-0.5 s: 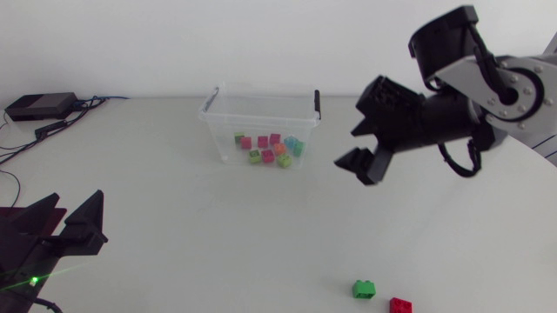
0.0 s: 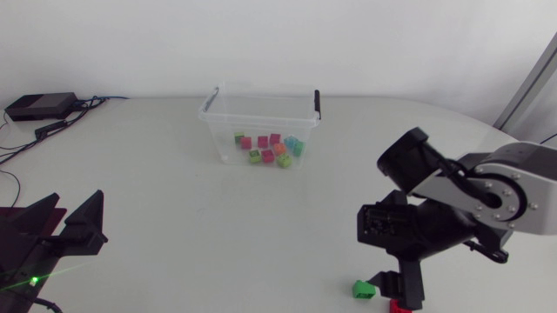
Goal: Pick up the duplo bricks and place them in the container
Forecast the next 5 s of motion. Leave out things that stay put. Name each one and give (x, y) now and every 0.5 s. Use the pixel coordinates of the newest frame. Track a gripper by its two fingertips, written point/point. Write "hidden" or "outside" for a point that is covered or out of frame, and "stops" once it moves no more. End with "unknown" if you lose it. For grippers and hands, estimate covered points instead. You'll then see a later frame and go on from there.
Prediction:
green duplo brick: (364, 290) (347, 231) (330, 173) (307, 120) (285, 111) (282, 140) (282, 140) (282, 140) (282, 140) (282, 140) (279, 147)
red duplo brick: (400, 306) (400, 306) (400, 306) (400, 306) (400, 306) (400, 306) (400, 306) (400, 306) (399, 305) (348, 183) (323, 166)
robot's right gripper: (371, 290)/(370, 245) (364, 311)/(361, 275) (353, 239)/(354, 228) (297, 119)/(303, 112) (278, 108)/(295, 94) (351, 183)/(369, 153) (401, 302)/(401, 258) outside/(401, 288) outside/(405, 308) (348, 199)/(353, 186) (291, 116)/(300, 109)

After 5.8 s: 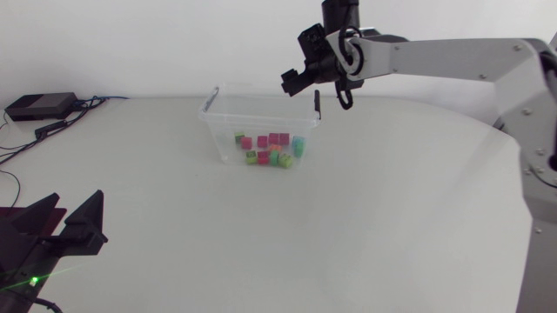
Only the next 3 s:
robot's right gripper: (285, 86)/(311, 72) (340, 68)/(378, 52) (392, 72)/(439, 56) (433, 126)/(486, 114) (450, 158)/(507, 151) (443, 183)/(495, 181) unknown

